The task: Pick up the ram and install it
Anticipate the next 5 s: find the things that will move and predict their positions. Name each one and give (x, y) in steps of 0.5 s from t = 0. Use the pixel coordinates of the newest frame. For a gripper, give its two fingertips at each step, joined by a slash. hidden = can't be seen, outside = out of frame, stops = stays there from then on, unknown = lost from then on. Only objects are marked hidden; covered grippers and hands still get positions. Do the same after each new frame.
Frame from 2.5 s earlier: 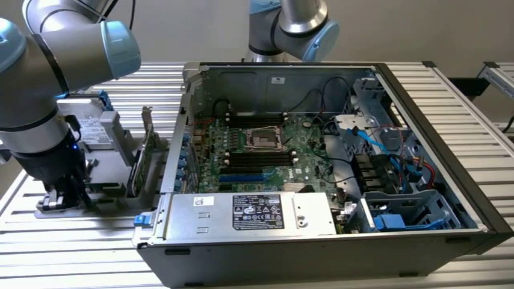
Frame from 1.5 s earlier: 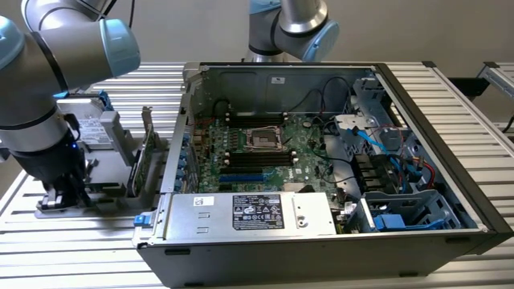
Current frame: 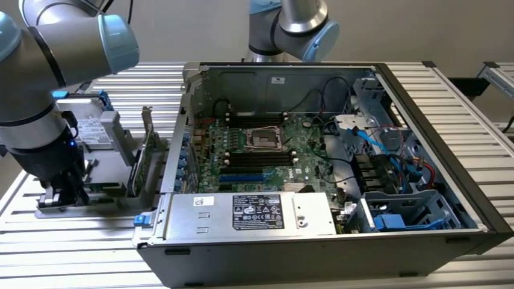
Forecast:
green RAM stick: (76, 201) (75, 200) (74, 198) (72, 197) (69, 193) (66, 189) (61, 182) (58, 175) (56, 167) (59, 160) (63, 155)
gripper: (80, 202)/(80, 204) (79, 201)/(79, 203) (78, 199)/(78, 202) (77, 197)/(76, 200) (74, 194)/(73, 196) (69, 189)/(68, 191) (65, 183)/(64, 185) (63, 176)/(62, 178) (62, 168)/(61, 170) (64, 161)/(63, 163) (69, 156)/(68, 158)

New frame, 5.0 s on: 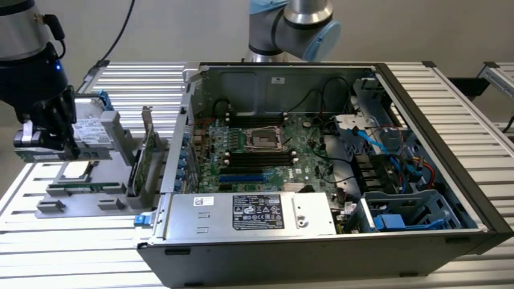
green RAM stick: (63, 155) (69, 151) (76, 148) (84, 144) (92, 139) (95, 132) (99, 123) (104, 117) (116, 113) (127, 111) (138, 109)
gripper: (69, 156)/(68, 158) (76, 152)/(75, 154) (84, 148)/(83, 151) (92, 145)/(91, 147) (99, 140)/(98, 142) (102, 132)/(101, 134) (105, 122)/(104, 125) (112, 117)/(112, 119) (122, 114)/(122, 116) (133, 111)/(132, 113) (144, 109)/(143, 111)

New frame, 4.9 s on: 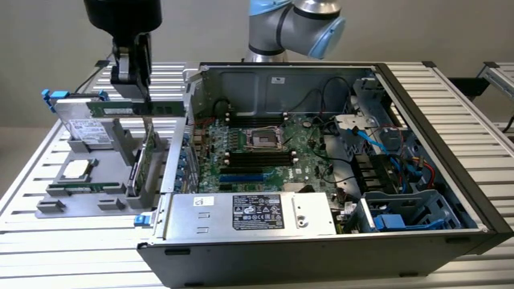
green RAM stick: (136, 109) (146, 107) (158, 106) (171, 104) (183, 102) (195, 100) (207, 99) (220, 96) (234, 94) (241, 96) (248, 98)
gripper: (142, 109)/(141, 111) (153, 107)/(152, 109) (164, 106)/(164, 108) (176, 104)/(176, 106) (188, 102)/(188, 104) (200, 101)/(200, 102) (211, 99)/(211, 101) (224, 96)/(224, 98) (237, 94)/(237, 96) (247, 93)/(247, 95) (256, 95)/(256, 97)

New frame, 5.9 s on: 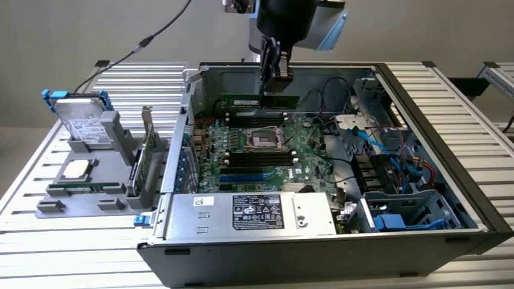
green RAM stick: (260, 101) (261, 103) (262, 106) (262, 108) (263, 111) (263, 113) stops
gripper: (264, 101)/(264, 103) (264, 104)/(265, 105) (265, 106)/(266, 108) (266, 109)/(266, 110) (267, 111)/(267, 112) stops

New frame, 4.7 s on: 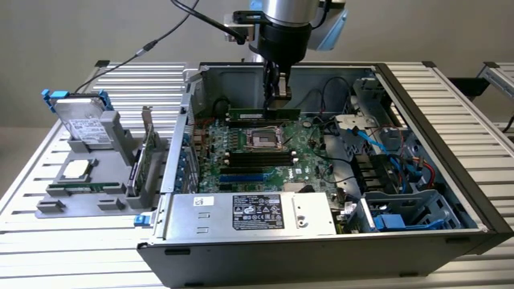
green RAM stick: (264, 115) (264, 117) (263, 119) (263, 123) (262, 127) (262, 131) (262, 135) (262, 140) (262, 143) (261, 147) (261, 150)
gripper: (268, 115)/(268, 116) (268, 115)/(268, 117) (266, 119)/(267, 120) (266, 122)/(266, 124) (266, 126)/(266, 127) (266, 130)/(266, 131) (265, 134)/(266, 136) (265, 139)/(266, 141) (265, 143)/(266, 145) (265, 146)/(265, 148) (265, 149)/(265, 151)

